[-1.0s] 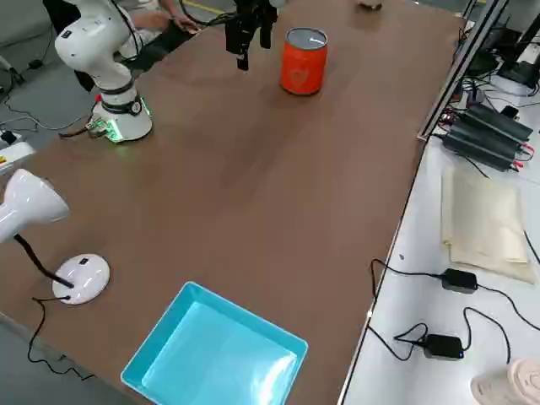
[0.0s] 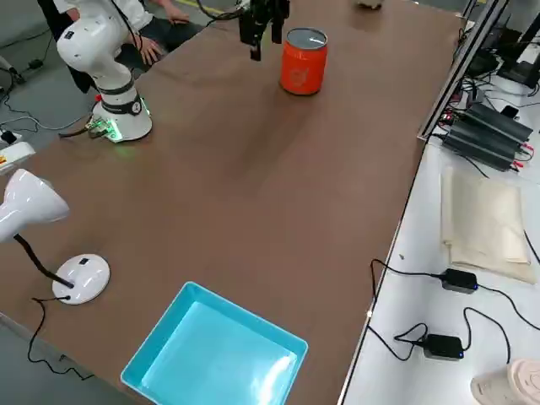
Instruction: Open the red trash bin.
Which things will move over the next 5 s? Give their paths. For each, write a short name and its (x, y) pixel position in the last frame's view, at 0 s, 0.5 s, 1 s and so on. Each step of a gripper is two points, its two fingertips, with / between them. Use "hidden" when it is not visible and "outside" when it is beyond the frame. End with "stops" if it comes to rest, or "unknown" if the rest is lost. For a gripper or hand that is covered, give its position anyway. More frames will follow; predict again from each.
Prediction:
grey trash bin lid: (306, 38) (306, 38) (306, 38) (306, 38) (306, 38) (306, 38) (306, 38) (306, 38) (309, 32) (311, 26) (311, 24)
black robot gripper: (256, 61)/(277, 43) (279, 35)/(298, 19) (297, 17)/(316, 3) (299, 26)/(318, 16) (300, 35)/(319, 29) (301, 39)/(320, 31) (301, 42)/(319, 32) (301, 46)/(319, 32) (302, 31)/(314, 21) (304, 17)/(310, 11) (267, 45)/(276, 37)

